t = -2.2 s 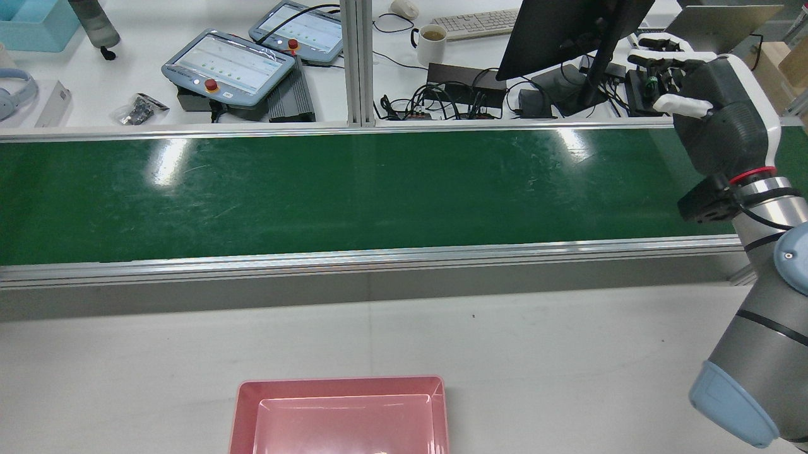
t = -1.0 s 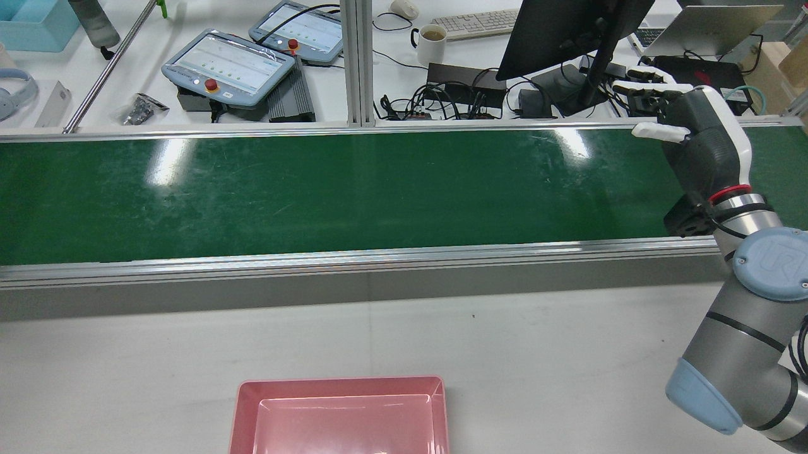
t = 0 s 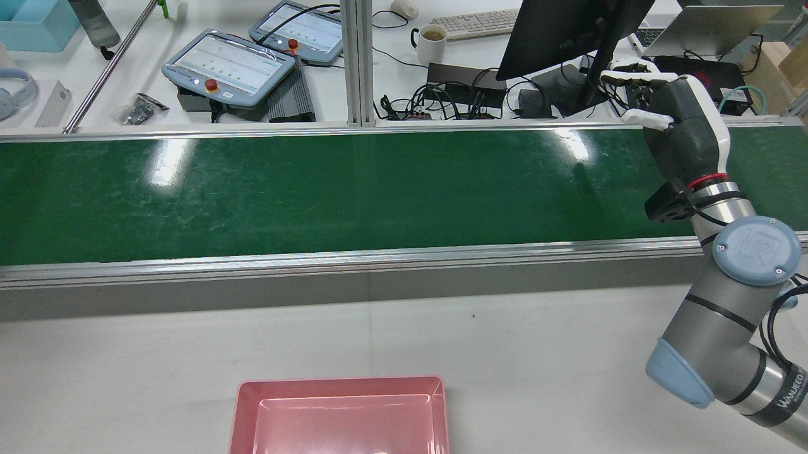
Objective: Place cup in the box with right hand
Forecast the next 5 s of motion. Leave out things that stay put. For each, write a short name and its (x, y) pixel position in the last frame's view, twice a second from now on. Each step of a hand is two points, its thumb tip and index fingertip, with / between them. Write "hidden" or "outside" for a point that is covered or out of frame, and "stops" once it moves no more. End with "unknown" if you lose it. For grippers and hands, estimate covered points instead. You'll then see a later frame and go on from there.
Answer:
light blue plastic cup: hidden hidden hidden hidden hidden (4, 169) (14, 163) (30, 159) (53, 157) (65, 156) (88, 156)
five-fingered robot hand: (624, 116)/(601, 76) (635, 115)/(613, 76) (636, 116)/(616, 78) (638, 117)/(618, 80) (639, 117)/(619, 79) (645, 112)/(624, 68) stops

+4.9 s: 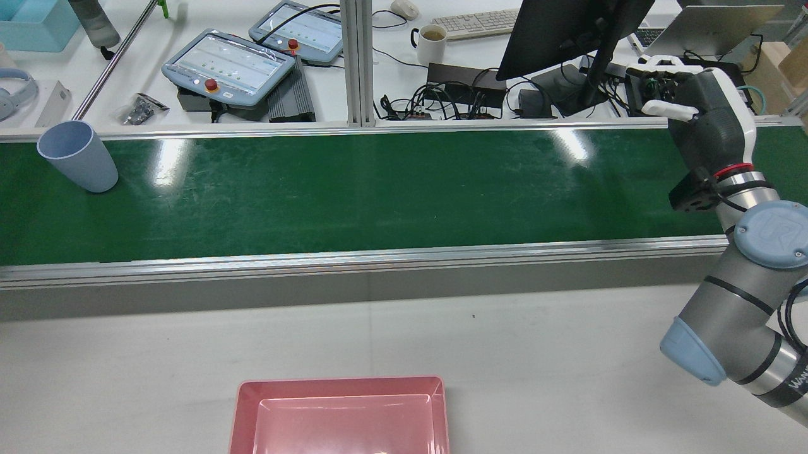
light blue plastic cup: (80, 156) (110, 155) (138, 154) (156, 154) (169, 154) (201, 152) (218, 152) (234, 151) (267, 150) (290, 149) (310, 149)
five-fingered robot hand: (643, 110)/(624, 68) (647, 106)/(626, 63) (651, 103)/(629, 59) (653, 101)/(629, 58) (651, 106)/(627, 62) (645, 104)/(626, 63) (640, 103)/(623, 66) (641, 103)/(623, 67) (675, 96)/(643, 48) (751, 77)/(707, 21) (671, 94)/(640, 47)

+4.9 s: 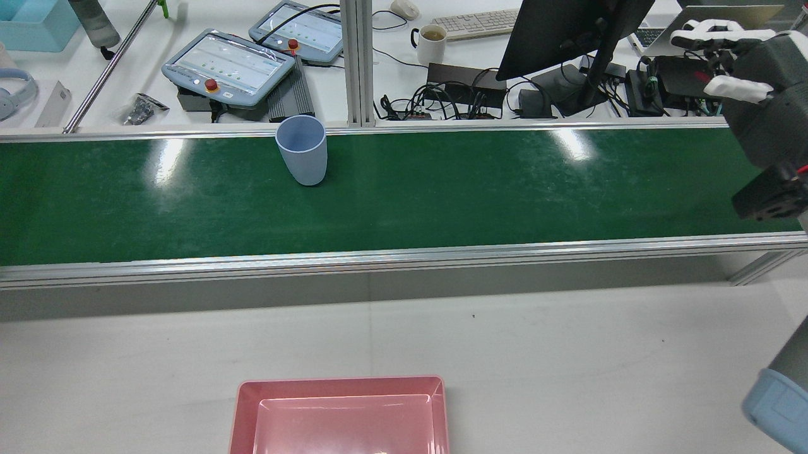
light blue plastic cup: (302, 149) (331, 149) (355, 148) (372, 148) (400, 146) (413, 146) (438, 145) (456, 145) (477, 145) (502, 144) (515, 144)
five-fingered robot hand: (706, 88)/(672, 37) (594, 107)/(570, 72) (581, 120)/(558, 88) (573, 130)/(556, 92) (564, 140)/(553, 105) (559, 141)/(547, 105) (549, 144)/(538, 106) (542, 147)/(532, 108) (537, 153)/(525, 114) stops

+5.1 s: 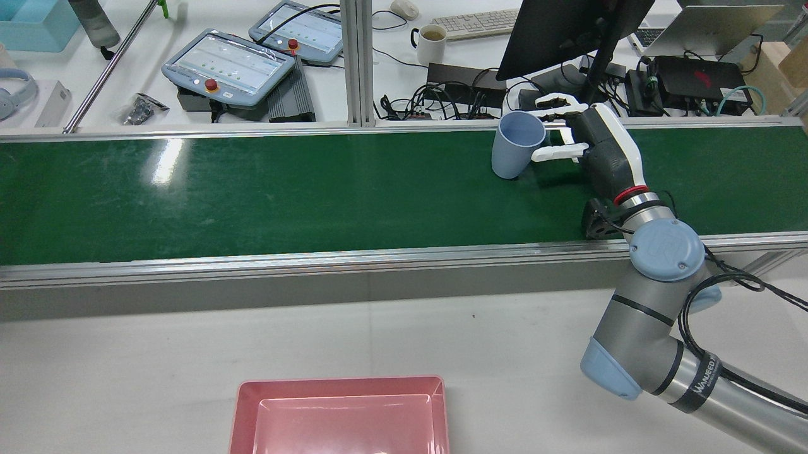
light blue plastic cup: (516, 144) (535, 142) (538, 140) (548, 126) (539, 129) (480, 191) (380, 359) (384, 371) (376, 399) (363, 437) (356, 446)
five-fingered robot hand: (533, 156)/(521, 115) (530, 155)/(519, 113) (529, 159)/(517, 112) (532, 151)/(527, 95) (519, 166)/(516, 93) (463, 246)/(449, 149) (375, 419)/(351, 325) (386, 441)/(357, 339) (380, 440)/(353, 354) (384, 410)/(348, 353) (417, 369)/(362, 322)

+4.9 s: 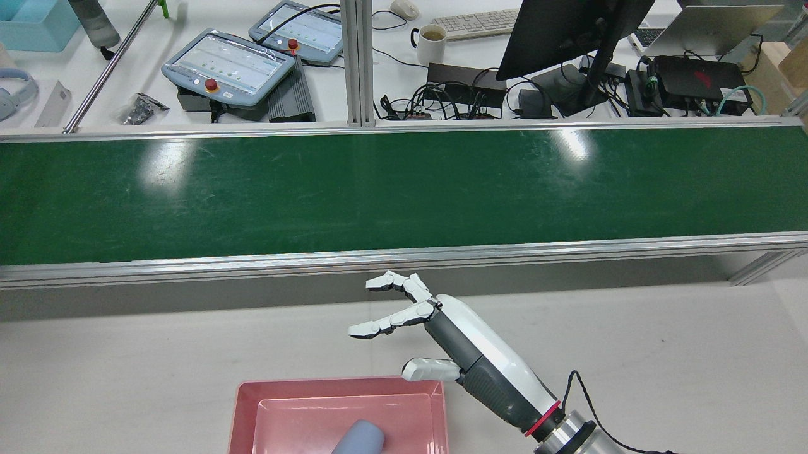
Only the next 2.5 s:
light blue plastic cup: (357, 445) (351, 446) (315, 435) (301, 428) (289, 420) (289, 420)
five-fingered robot hand: (405, 376)/(350, 333) (458, 336)/(407, 282) (653, 140)/(601, 96) (700, 124)/(656, 81) (807, 103)/(780, 63) outside

